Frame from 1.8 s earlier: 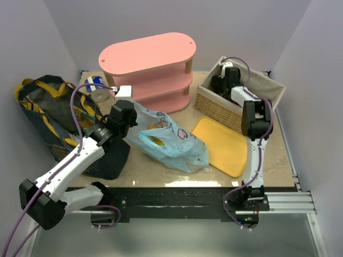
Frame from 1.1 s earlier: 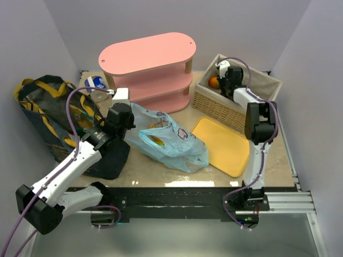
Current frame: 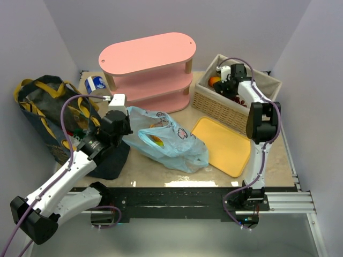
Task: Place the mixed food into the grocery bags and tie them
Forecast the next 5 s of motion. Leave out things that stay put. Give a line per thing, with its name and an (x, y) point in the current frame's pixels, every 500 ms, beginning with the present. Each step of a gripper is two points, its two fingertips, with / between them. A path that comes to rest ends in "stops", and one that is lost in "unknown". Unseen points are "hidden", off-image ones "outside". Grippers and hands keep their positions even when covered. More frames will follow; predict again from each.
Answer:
bunch of red grapes: (234, 98) (234, 98) (229, 87) (200, 76) (172, 74) (152, 92) (146, 112) (154, 130) (158, 140) stops
robot's left gripper: (127, 120)/(127, 120) (128, 120)/(128, 120) (130, 120)/(130, 120) (132, 117)/(132, 117) (132, 110)/(132, 110) (130, 109)/(130, 109) (129, 108)/(129, 108) (129, 110)/(129, 110) (129, 111)/(129, 111) (132, 113)/(132, 113) (135, 111)/(135, 111)
robot's right gripper: (219, 100)/(231, 95) (226, 94)/(226, 94) (233, 77)/(233, 77) (229, 55)/(229, 55) (170, 53)/(170, 53) (146, 77)/(146, 77) (145, 99)/(145, 98) (150, 115)/(151, 114) (166, 90)/(179, 83) (215, 74)/(228, 81) (216, 64)/(223, 78)

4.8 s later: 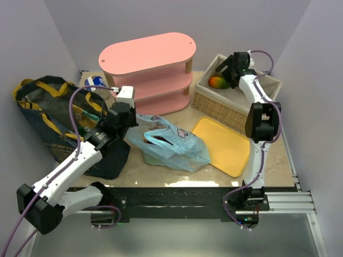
green and orange mango: (219, 82) (219, 82) (220, 83) (221, 87) (205, 85) (174, 78) (147, 116) (152, 126) (154, 126) (151, 120) hidden
robot's right gripper: (217, 71)/(227, 82) (218, 72)/(222, 87) (217, 78)/(219, 93) (219, 82)/(220, 91) (226, 75)/(230, 84) (184, 65)/(193, 65) (142, 130)/(149, 120) (149, 141)/(158, 131) (157, 138)/(167, 128) (154, 133)/(163, 123) (153, 147)/(162, 130)

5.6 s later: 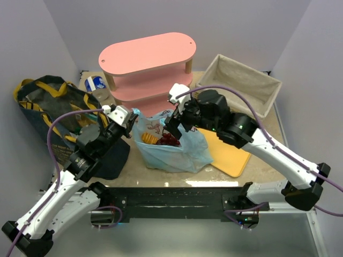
light blue plastic bag: (170, 143) (168, 138) (165, 134) (170, 145) (170, 143) (170, 142) (170, 143) (175, 144) (182, 145) stops
bunch of red grapes: (168, 141) (170, 138) hidden hidden hidden hidden hidden hidden (180, 141) stops
dark tote bag with yellow handles: (72, 127) (72, 127) (72, 127) (72, 127) (72, 127) (72, 127) (72, 127) (74, 127) (78, 127) (82, 127) (84, 127)
robot's left gripper: (138, 112)/(138, 112) (137, 106)/(137, 106) (126, 98)/(126, 98) (132, 104)/(144, 112) (127, 74)/(148, 92) (105, 66)/(127, 73) (106, 69)/(128, 77) (129, 76)/(144, 93) (160, 92)/(164, 113) (171, 102)/(172, 117) (171, 114)/(171, 114)
robot's right gripper: (164, 126)/(176, 107) (169, 116)/(169, 116) (205, 93)/(205, 93) (184, 107)/(203, 94) (160, 91)/(180, 73) (132, 100)/(144, 84) (128, 103)/(133, 96) (155, 93)/(155, 93) (161, 99)/(161, 99) (161, 99)/(161, 99) (161, 100)/(162, 95)

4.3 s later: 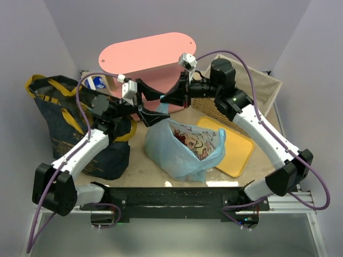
light blue plastic bag: (183, 146) (184, 146) (179, 143) (174, 143) (173, 144) (173, 143) (172, 144) (173, 145) (173, 147) stops
robot's left gripper: (167, 96)/(170, 115) (172, 113)/(173, 118) (156, 108)/(156, 108) (151, 110)/(151, 110) (151, 110)/(151, 110) (148, 108)/(148, 108) (143, 113)/(143, 113) (155, 118)/(155, 118) (168, 118)/(168, 118) (172, 124)/(172, 124) (167, 122)/(171, 133)
robot's right gripper: (161, 99)/(161, 99) (161, 98)/(161, 98) (179, 90)/(183, 76) (192, 102)/(194, 84) (194, 117)/(196, 101) (198, 109)/(198, 109) (215, 110)/(215, 110) (217, 111)/(217, 111) (186, 100)/(186, 100) (164, 111)/(164, 111) (162, 105)/(162, 105)

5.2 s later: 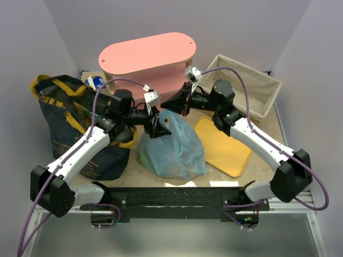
robot's left gripper: (167, 121)/(172, 132) (171, 120)/(174, 132) (172, 120)/(174, 129) (172, 124)/(172, 124) (171, 128)/(171, 128) (171, 130)/(171, 130) (171, 130)/(171, 130) (171, 130)/(171, 130) (170, 128)/(171, 132) (167, 121)/(170, 131) (170, 120)/(171, 123)
robot's right gripper: (161, 105)/(161, 105) (152, 109)/(152, 109) (151, 110)/(151, 109) (150, 106)/(154, 99) (173, 99)/(177, 91) (172, 113)/(174, 109) (172, 118)/(173, 113) (169, 121)/(169, 115) (164, 120)/(164, 120) (165, 119)/(165, 119) (166, 119)/(166, 119)

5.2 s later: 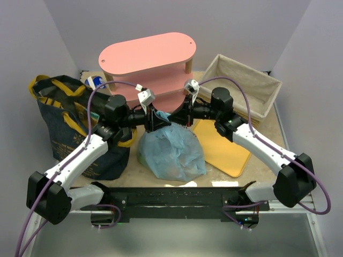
robot's left gripper: (170, 120)/(171, 123) (169, 123)/(169, 123) (169, 122)/(169, 123) (169, 124)/(169, 125) (168, 125)/(168, 125) (166, 129)/(166, 130) (163, 127)/(165, 130) (163, 129)/(163, 130) (162, 131)/(162, 132) (161, 131)/(163, 134) (159, 132)/(163, 137)
robot's right gripper: (166, 119)/(166, 118) (166, 120)/(168, 116) (169, 118)/(169, 118) (172, 118)/(172, 118) (171, 120)/(171, 120) (168, 133)/(168, 133) (168, 134)/(168, 134) (165, 140)/(165, 140) (161, 147)/(161, 147) (160, 150)/(160, 150) (161, 151)/(161, 151)

